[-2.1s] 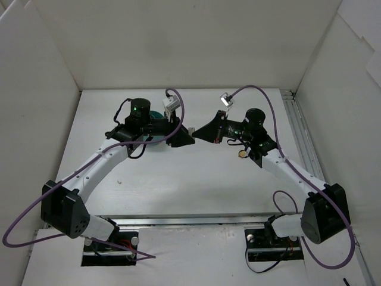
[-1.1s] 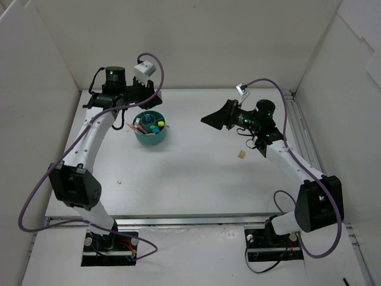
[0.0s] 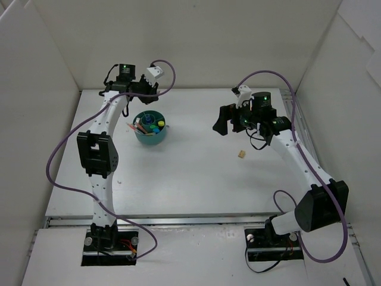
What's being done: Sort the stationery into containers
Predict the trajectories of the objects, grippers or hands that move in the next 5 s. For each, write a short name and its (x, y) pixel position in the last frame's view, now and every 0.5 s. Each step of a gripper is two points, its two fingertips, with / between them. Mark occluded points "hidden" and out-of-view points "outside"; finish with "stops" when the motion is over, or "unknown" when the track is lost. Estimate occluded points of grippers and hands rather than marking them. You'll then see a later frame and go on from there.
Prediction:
white eraser: (158, 93) (161, 106) (162, 112) (173, 116) (181, 116) (183, 116) hidden hidden hidden hidden hidden
robot's left gripper: (157, 98)/(158, 100) (160, 111)/(161, 112) (159, 117)/(160, 118) (157, 114)/(160, 119) (158, 115)/(160, 118) (157, 96)/(169, 108) (181, 94)/(195, 104) (178, 112)/(192, 118) (178, 115)/(189, 119) (179, 118)/(188, 121) (181, 119)/(184, 120)
robot's right gripper: (213, 128)/(230, 121) (214, 130)/(231, 123) (214, 130)/(231, 124) (214, 130)/(231, 124) (214, 130)/(231, 124) (220, 122)/(241, 121) (233, 125)/(254, 128) (236, 131)/(257, 134) (239, 131)/(260, 136) (245, 128)/(266, 134) (247, 129)/(268, 136)

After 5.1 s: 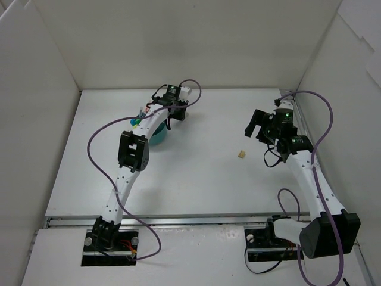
white eraser: hidden (185, 121) hidden hidden hidden hidden hidden (157, 117) hidden hidden hidden
small tan eraser: (242, 154) (242, 154) (242, 154) (242, 154) (242, 154) (242, 154) (242, 154) (242, 154) (240, 154) (218, 142) (199, 136)
robot's left gripper: (181, 119)/(184, 120) (182, 124)/(184, 125) (176, 112)/(178, 113) (156, 133)/(159, 134) (151, 131)/(154, 132) (147, 128)/(159, 132) (153, 116)/(173, 124) (145, 125)/(167, 131) (142, 125)/(164, 129) (155, 126)/(174, 132) (181, 130)/(192, 138)
robot's right gripper: (247, 130)/(267, 136) (249, 132)/(270, 139) (249, 134)/(270, 140) (250, 135)/(272, 140) (249, 135)/(271, 140) (249, 136)/(271, 140) (239, 143)/(259, 150) (236, 148)/(250, 154) (238, 153)/(242, 155) (218, 143)/(221, 144) (196, 138)/(198, 135)

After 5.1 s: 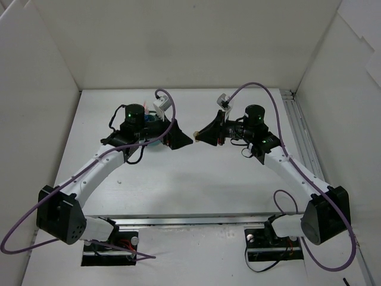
small tan eraser: (196, 136) (194, 126) (198, 127) (198, 121) hidden (195, 118) (193, 118) (189, 119) (164, 114) hidden hidden
robot's left gripper: (182, 132)/(193, 141) (188, 132)/(199, 140) (188, 118)/(199, 124) (189, 120)/(201, 127) (190, 119)/(201, 126) (197, 121)/(199, 122) (197, 121)/(198, 122) (192, 123)/(194, 124) (165, 120)/(167, 120) (159, 122)/(161, 122) (156, 126)/(158, 126)
robot's right gripper: (196, 136)/(197, 134) (193, 124)/(195, 124) (195, 125)/(197, 126) (197, 119)/(200, 120) (195, 119)/(198, 120) (194, 116)/(197, 118) (194, 115)/(197, 117) (192, 118)/(198, 122) (206, 111)/(222, 119) (227, 125)/(248, 130) (234, 129)/(255, 134)

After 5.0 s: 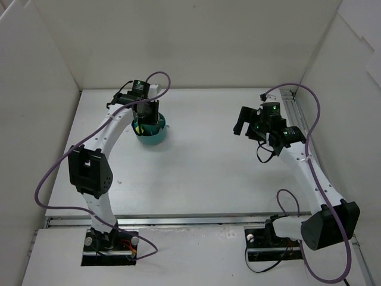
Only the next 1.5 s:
robot's left gripper: (156, 126)/(158, 126) (156, 130)/(158, 130) (150, 132)/(164, 134) (119, 122)/(145, 122)
robot's right gripper: (235, 129)/(256, 134) (240, 128)/(261, 135) (240, 128)/(261, 135) (247, 132)/(269, 140)

